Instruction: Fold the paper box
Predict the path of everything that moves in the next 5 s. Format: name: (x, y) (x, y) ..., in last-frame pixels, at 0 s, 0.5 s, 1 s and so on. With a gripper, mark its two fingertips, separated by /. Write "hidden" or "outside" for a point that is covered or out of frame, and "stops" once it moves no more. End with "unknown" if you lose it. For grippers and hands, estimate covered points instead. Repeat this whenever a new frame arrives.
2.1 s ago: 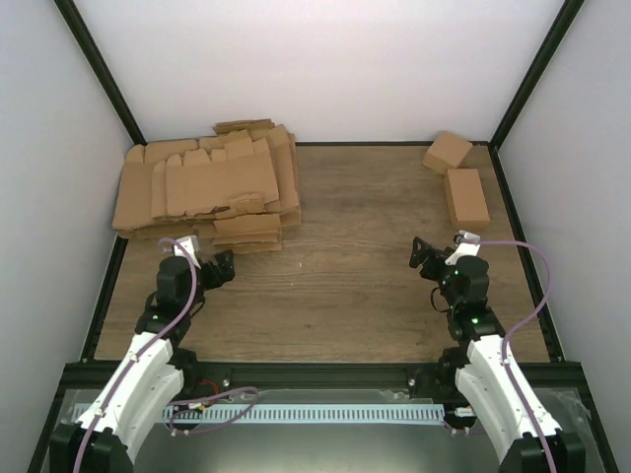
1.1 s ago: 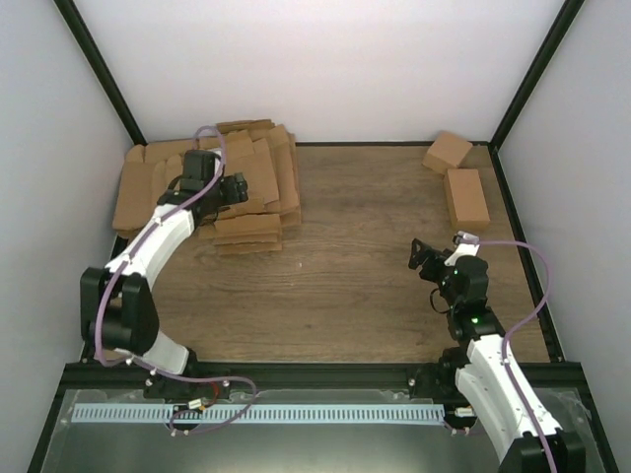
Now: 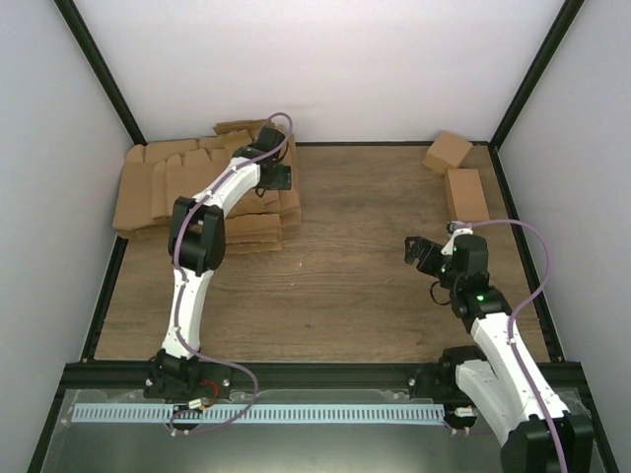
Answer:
flat brown cardboard box blank: (223, 179) (222, 179) (220, 174) (216, 159) (252, 184) (295, 231) (314, 256) (314, 256) (314, 256) (312, 255) (309, 255)
robot's left gripper: (249, 182)/(280, 181) (252, 184)/(270, 184) (253, 171)/(253, 171) (241, 147)/(242, 147) (263, 161)/(263, 161) (293, 233)/(323, 239) (228, 229)/(260, 222) (228, 226)/(260, 220) (230, 227)/(261, 222) (230, 230)/(261, 225) (224, 237)/(253, 228)
robot's right gripper: (406, 239)/(436, 251) (406, 240)/(436, 251) (405, 240)/(436, 252) (405, 236)/(435, 248) (391, 217)/(419, 228) (378, 229)/(400, 242) (378, 252)/(400, 267) (384, 258)/(408, 273) (371, 279)/(390, 294) (357, 287)/(370, 298) (348, 285)/(357, 293)

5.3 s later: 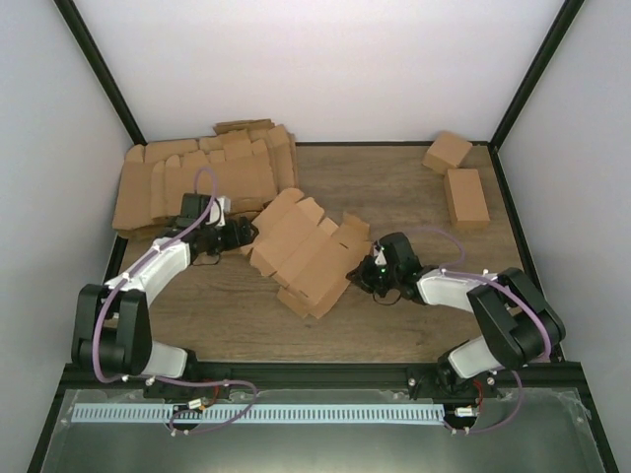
flat brown cardboard box blank: (308, 254) (305, 257) (302, 259) (303, 262) (304, 266) (314, 274) (325, 282) (325, 287) (310, 288) (303, 262) (297, 225)
robot's left gripper: (232, 239)/(257, 230) (237, 239)/(259, 231) (237, 242)/(259, 234) (251, 239)/(256, 237) (251, 236)/(251, 236) (267, 249)/(267, 249) (288, 249)/(288, 249) (297, 248)/(297, 248) (297, 246)/(298, 246) (259, 213)/(291, 228) (224, 216)/(261, 219)
robot's right gripper: (347, 276)/(348, 277) (353, 271)/(354, 271) (352, 271)/(353, 272) (350, 274)/(356, 276) (348, 249)/(364, 249) (324, 236)/(342, 217) (315, 252)/(314, 218) (317, 247)/(311, 224) (315, 237)/(313, 232) (319, 217)/(319, 217) (345, 220)/(345, 219)

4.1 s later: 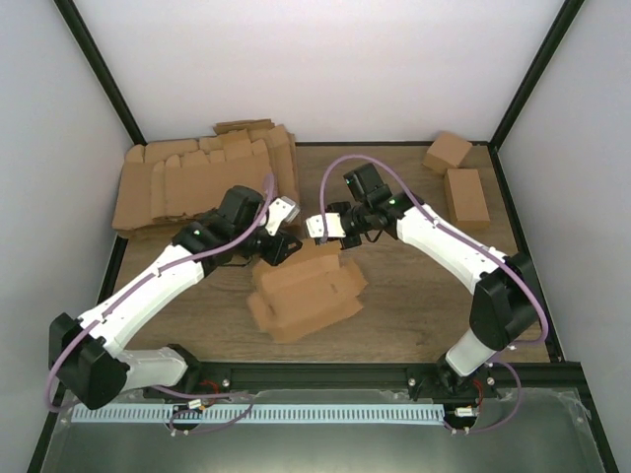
flat brown cardboard box blank: (307, 289) (301, 252) (299, 224) (314, 232) (328, 240) (334, 246) (335, 251) (333, 254) (322, 255) (318, 294) (320, 301)
robot's left gripper: (293, 240)/(301, 245) (252, 211)/(286, 223) (222, 218)/(259, 220) (225, 238)/(254, 228) (266, 254)/(285, 249) (282, 256)/(297, 253) (294, 253)/(301, 251) (302, 249)/(302, 249) (281, 237)/(281, 237) (281, 266)/(281, 266) (293, 260)/(295, 262)
robot's right gripper: (315, 236)/(315, 235) (320, 215)/(321, 214) (351, 222)/(351, 221) (366, 246)/(367, 246) (376, 252)/(376, 251) (377, 255)/(377, 255) (376, 256)/(377, 256) (376, 262)/(376, 262) (363, 268)/(387, 269) (349, 275)/(375, 274) (343, 277)/(370, 277)

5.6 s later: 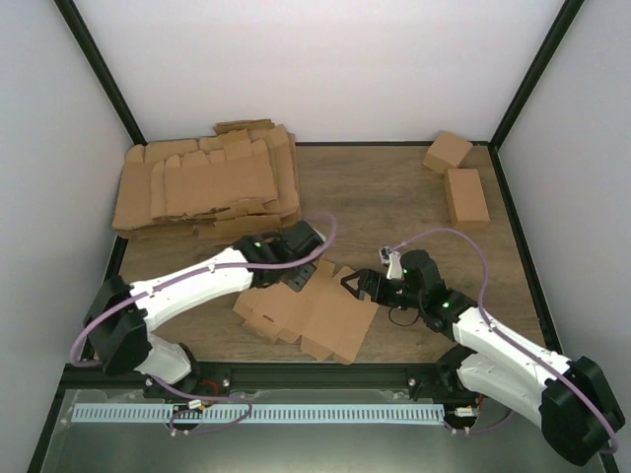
robot's left gripper: (290, 259)/(305, 271) (236, 259)/(268, 256) (242, 265)/(270, 259) (252, 269)/(275, 265) (272, 271)/(286, 271) (274, 268)/(285, 270) (281, 266)/(286, 267) (291, 260)/(295, 262) (282, 259)/(296, 262) (235, 258)/(247, 255) (249, 268)/(259, 263)
robot's right gripper: (342, 281)/(364, 287) (339, 289)/(350, 293) (349, 306)/(349, 306) (353, 313)/(353, 313) (353, 314)/(353, 314) (353, 314)/(353, 314) (353, 314)/(353, 314) (349, 310)/(351, 311) (331, 286)/(336, 288) (314, 292)/(314, 292) (319, 302)/(319, 302)

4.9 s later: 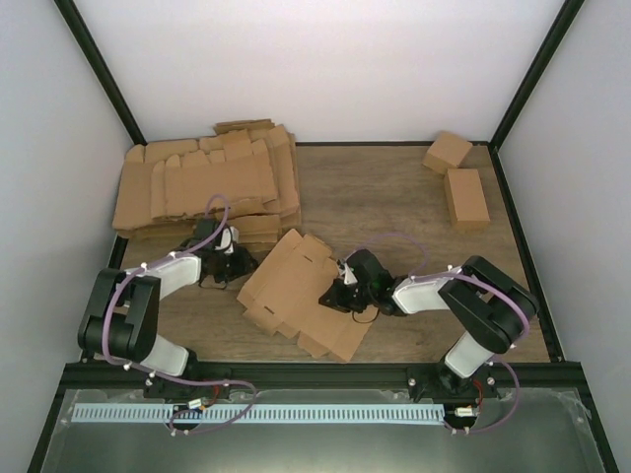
flat brown cardboard box blank: (307, 297) (311, 298) (318, 302) (323, 306) (326, 307) (332, 309) (340, 311) (342, 312) (340, 312) stops
robot's left gripper: (246, 269)/(257, 264) (269, 274)/(280, 270) (279, 277)/(290, 274) (283, 280)/(296, 275) (286, 280)/(300, 274) (293, 286)/(305, 282) (304, 288)/(316, 286) (304, 290)/(317, 288) (309, 291)/(322, 289) (312, 290)/(326, 289) (311, 288)/(329, 288)
robot's right gripper: (319, 302)/(319, 302) (315, 301)/(315, 301) (318, 304)/(318, 304) (318, 304)/(319, 305) (318, 304)/(319, 304) (317, 303)/(318, 303) (320, 306)/(321, 306) (340, 309)/(341, 309) (338, 314)/(338, 314) (334, 314)/(335, 314) (340, 312)/(342, 312)

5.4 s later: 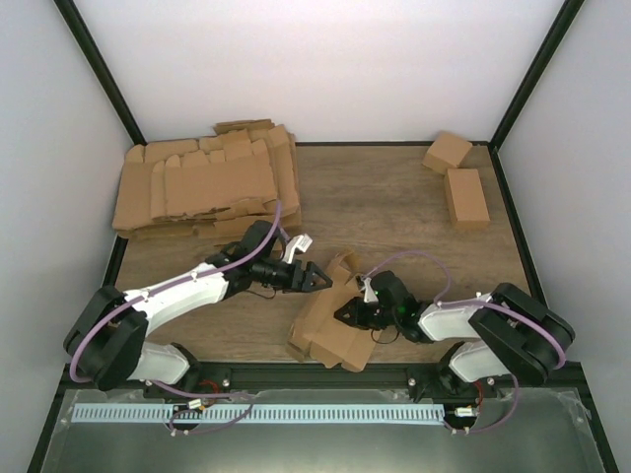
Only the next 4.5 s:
robot's left gripper: (316, 284)/(332, 284) (317, 285)/(329, 284) (314, 291)/(325, 290) (309, 289)/(322, 289) (308, 289)/(321, 290) (308, 290)/(320, 291) (309, 288)/(322, 289) (308, 287)/(322, 289) stops
robot's right gripper: (335, 316)/(337, 316) (334, 315)/(336, 316) (333, 315)/(336, 316) (338, 310)/(342, 311) (344, 309)/(350, 310) (348, 288)/(356, 289) (351, 268)/(359, 268) (350, 256)/(362, 255) (349, 258)/(362, 255) (348, 252)/(354, 250)

